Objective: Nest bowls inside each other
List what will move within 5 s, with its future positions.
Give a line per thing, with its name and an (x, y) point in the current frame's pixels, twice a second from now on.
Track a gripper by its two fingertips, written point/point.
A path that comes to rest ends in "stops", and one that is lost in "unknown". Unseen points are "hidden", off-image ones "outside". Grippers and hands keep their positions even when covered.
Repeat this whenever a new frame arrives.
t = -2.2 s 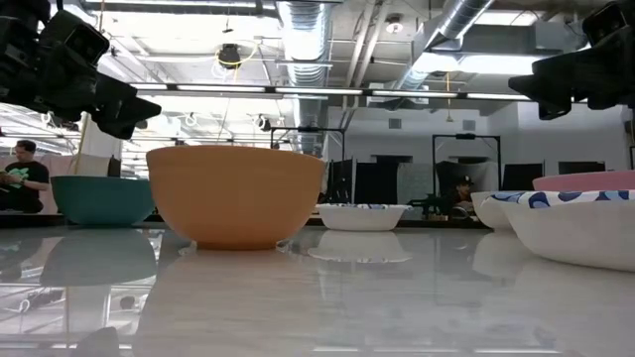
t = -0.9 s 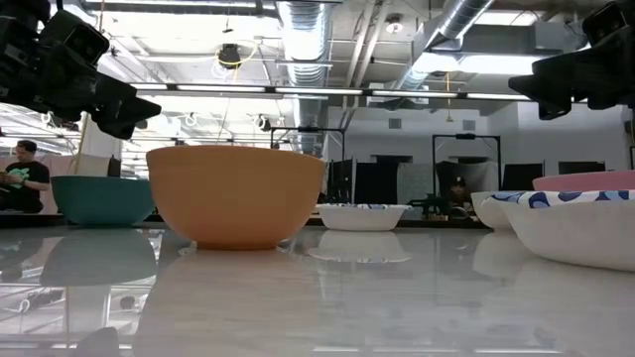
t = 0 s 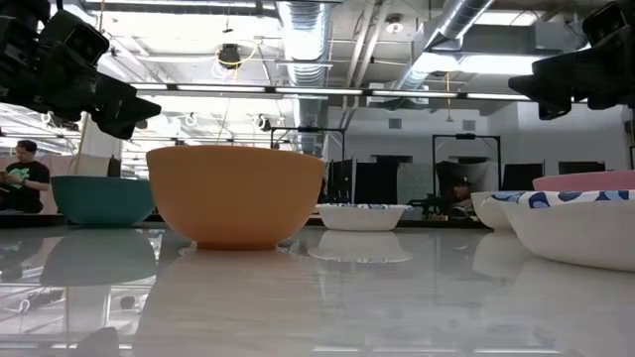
robot's left gripper: (157, 111)/(137, 96) (157, 111)/(137, 96) (157, 111)/(137, 96) (157, 111)/(137, 96) (157, 111)/(137, 95) (166, 115)/(157, 97) (167, 116)/(160, 96) (169, 106)/(163, 82) (160, 31)/outside (166, 21)/outside (178, 28)/(174, 3)
robot's right gripper: (529, 75)/(507, 88) (529, 75)/(507, 88) (529, 75)/(507, 88) (529, 75)/(507, 88) (529, 75)/(507, 88) (529, 75)/(507, 88) (528, 47)/(506, 72) (527, 58)/(507, 83) (526, 22)/(505, 52) outside/(500, 0) (490, 32)/(484, 48)

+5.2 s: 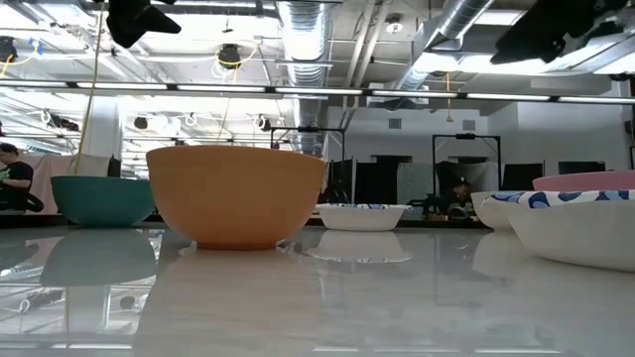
blue-patterned paper bowl: (598, 229) (598, 229) (598, 229) (589, 227) (581, 224) (561, 223) (441, 164) (376, 123) (335, 125) (296, 136) (257, 147)
robot's left gripper: (179, 31)/(175, 7) (175, 36)/(170, 12) (176, 36)/(170, 13) (175, 37)/(169, 15) (171, 43)/(164, 22) (172, 46)/(167, 26) (170, 51)/(168, 32) (173, 56)/(174, 41) (169, 60)/(170, 46) (168, 63)/(168, 49) (166, 64)/(168, 51)
robot's right gripper: (492, 49)/(485, 64) (487, 87)/(475, 103) (492, 126)/(475, 140) (540, 170)/(506, 178) (570, 237)/(530, 231) (543, 234)/(540, 233) (428, 152)/(427, 152) (389, 117)/(389, 117) (385, 156)/(385, 157) (349, 140)/(349, 141) (286, 160)/(287, 160)

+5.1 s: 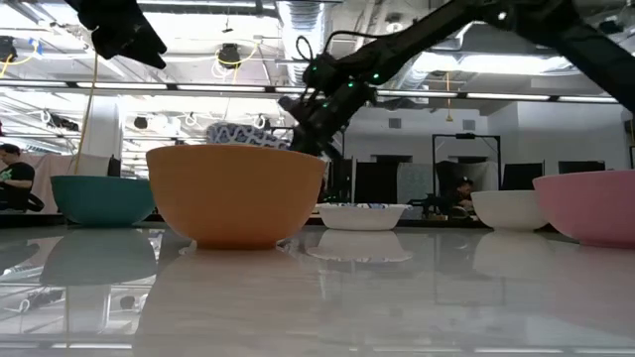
blue-patterned paper bowl: (362, 216) (362, 216) (362, 216) (362, 216) (362, 216) (362, 216) (362, 216) (362, 216) (348, 200) (325, 174) (295, 148)
robot's left gripper: (164, 66)/(165, 54) (162, 69)/(162, 57) (161, 69)/(162, 57) (158, 72)/(159, 60) (156, 70)/(152, 55) (145, 59)/(134, 40) (148, 68)/(142, 52) stops
robot's right gripper: (279, 164)/(280, 164) (269, 183)/(271, 185) (264, 179)/(275, 189) (275, 148)/(287, 157) (351, 125)/(356, 126) (363, 156)/(362, 153) (354, 195)/(353, 187) (356, 213)/(355, 201) (357, 207)/(357, 206) (335, 172)/(336, 172) (284, 118)/(284, 118)

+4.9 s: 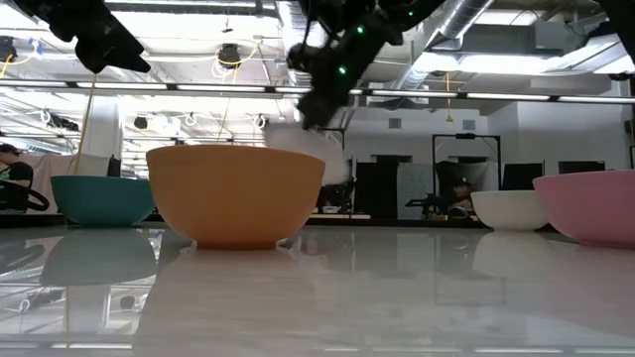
blue-patterned paper bowl: (307, 154) (257, 138) (238, 161) hidden hidden hidden hidden hidden (246, 163) hidden hidden
robot's right gripper: (298, 126)/(298, 125) (266, 127)/(266, 127) (257, 148)/(258, 145) (257, 161)/(260, 152) (255, 166)/(256, 154) (261, 167)/(264, 157) (265, 168)/(267, 161) (266, 163)/(266, 163) (266, 164)/(266, 164) (264, 170)/(266, 162) (259, 162)/(260, 153)

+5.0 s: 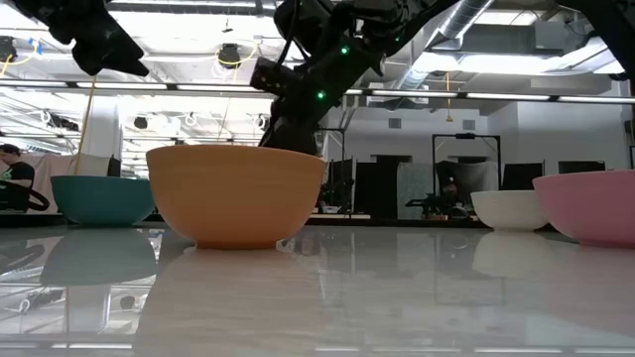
teal bowl: (104, 200) (104, 200) (104, 200) (104, 200) (104, 200) (104, 200) (104, 200) (105, 200) (111, 192) (162, 154) (226, 119)
robot's left gripper: (148, 72)/(144, 58) (145, 76)/(141, 62) (145, 77)/(140, 63) (147, 74)/(143, 60) (138, 100)/(141, 93) (112, 139)/(113, 138) (112, 150)/(116, 156) (112, 182)/(115, 190) (126, 203)/(126, 203) (177, 136)/(177, 136) (227, 128)/(227, 128)
robot's right gripper: (259, 162)/(260, 153) (284, 170)/(284, 169) (287, 178)/(287, 177) (274, 168)/(274, 168) (275, 99)/(276, 98) (380, 11)/(380, 14) (423, 6)/(419, 10) (429, 10)/(425, 14) (456, 1)/(450, 6) outside/(504, 3) outside

